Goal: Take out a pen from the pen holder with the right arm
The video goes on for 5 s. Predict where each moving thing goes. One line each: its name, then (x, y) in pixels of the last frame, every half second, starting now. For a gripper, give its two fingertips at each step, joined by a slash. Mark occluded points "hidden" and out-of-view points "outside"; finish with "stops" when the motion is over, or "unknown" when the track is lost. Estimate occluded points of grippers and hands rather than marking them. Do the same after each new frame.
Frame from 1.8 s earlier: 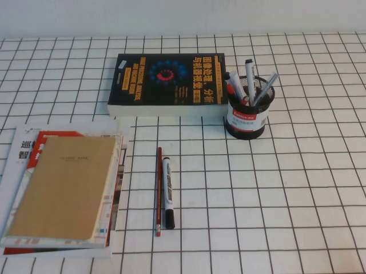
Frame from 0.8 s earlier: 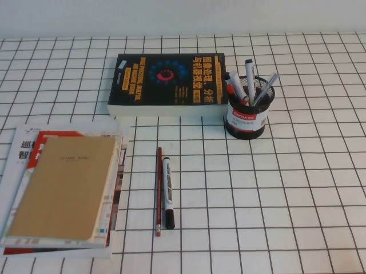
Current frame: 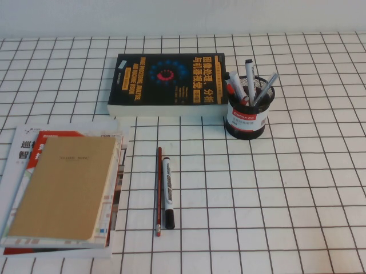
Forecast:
black robot gripper: outside outside outside outside (301, 126)/(314, 118) (257, 120)/(282, 110) (239, 112)/(262, 104) (239, 93)/(260, 86) (238, 92)/(259, 85) (236, 95)/(258, 88) (234, 96)/(256, 89)

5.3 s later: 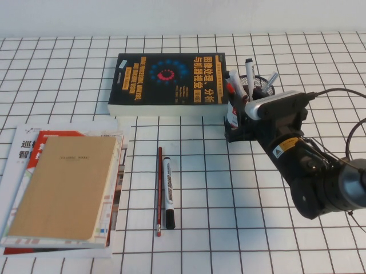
red pen: (244, 112) hidden hidden hidden hidden (262, 150) (222, 176) (192, 190) (185, 191) (183, 192) (182, 194)
black robot gripper: (233, 95)/(256, 88) (235, 92)/(250, 86) (242, 88)/(250, 86) (249, 98)/(257, 96) (255, 108)/(264, 106) (262, 119)/(271, 116) (211, 150)/(222, 145) (181, 165)/(192, 159) (173, 168)/(185, 162) (174, 153)/(187, 147) (176, 135)/(192, 127)

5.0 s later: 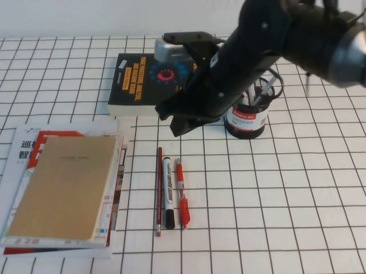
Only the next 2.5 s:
black robot gripper: (176, 135)/(192, 127) (269, 185)/(286, 177) (336, 258)/(354, 253) outside outside outside

